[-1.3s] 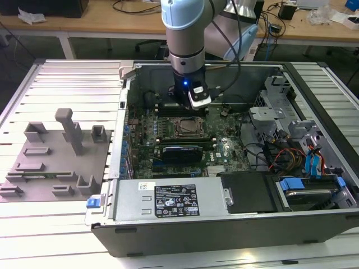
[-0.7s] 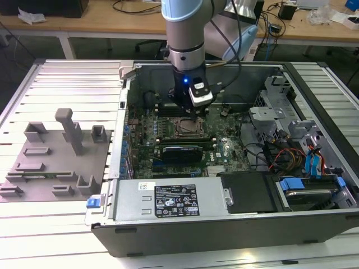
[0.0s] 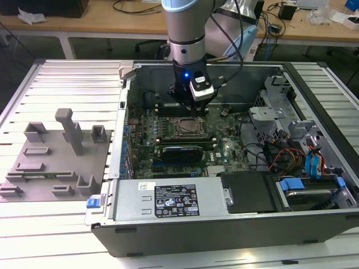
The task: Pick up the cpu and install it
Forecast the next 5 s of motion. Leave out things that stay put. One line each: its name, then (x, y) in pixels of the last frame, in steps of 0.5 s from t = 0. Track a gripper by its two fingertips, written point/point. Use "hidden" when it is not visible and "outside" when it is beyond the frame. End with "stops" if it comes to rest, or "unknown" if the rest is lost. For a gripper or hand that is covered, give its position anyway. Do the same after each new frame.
gripper: (195, 117)/(195, 117) (196, 113)/(195, 113) (196, 113)/(195, 113) (192, 113)/(192, 113) (187, 114)/(187, 114) (187, 114)/(187, 114) (187, 115)/(187, 115) (189, 116)/(189, 116) (190, 120)/(190, 120) stops

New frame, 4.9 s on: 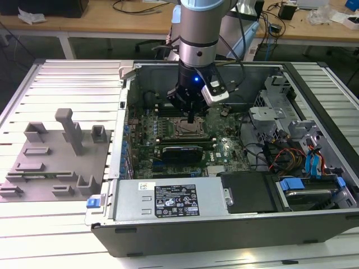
gripper: (190, 122)/(190, 122) (191, 121)/(190, 121) (191, 121)/(190, 121) (191, 122)/(190, 122) (191, 123)/(191, 123) (191, 123)/(191, 123) (191, 124)/(191, 124) (192, 128)/(191, 128) (192, 131)/(192, 131) stops

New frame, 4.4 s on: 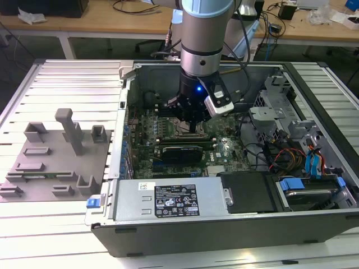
gripper: (192, 131)/(192, 131) (191, 131)/(191, 131) (191, 131)/(191, 131) (190, 132)/(190, 132) (188, 132)/(188, 132) (187, 133)/(187, 133) (187, 133)/(186, 133) (183, 135)/(183, 135) (180, 137)/(180, 137) stops

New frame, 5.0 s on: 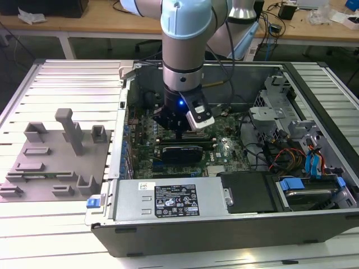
gripper: (179, 139)/(178, 139) (176, 137)/(176, 137) (175, 136)/(175, 136) (174, 136)/(174, 136) (174, 135)/(174, 135) (175, 133)/(174, 133) (175, 129)/(175, 129) (175, 125)/(175, 125) (176, 122)/(176, 122) (181, 122)/(181, 122) (186, 122)/(186, 122)

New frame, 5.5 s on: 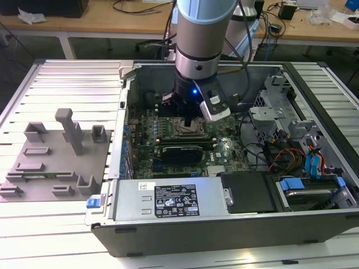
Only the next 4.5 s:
gripper: (187, 125)/(187, 125) (187, 128)/(187, 128) (183, 131)/(183, 131) (179, 135)/(179, 135) (178, 136)/(178, 136) (176, 137)/(176, 137) (175, 137)/(175, 137) (173, 138)/(172, 138) stops

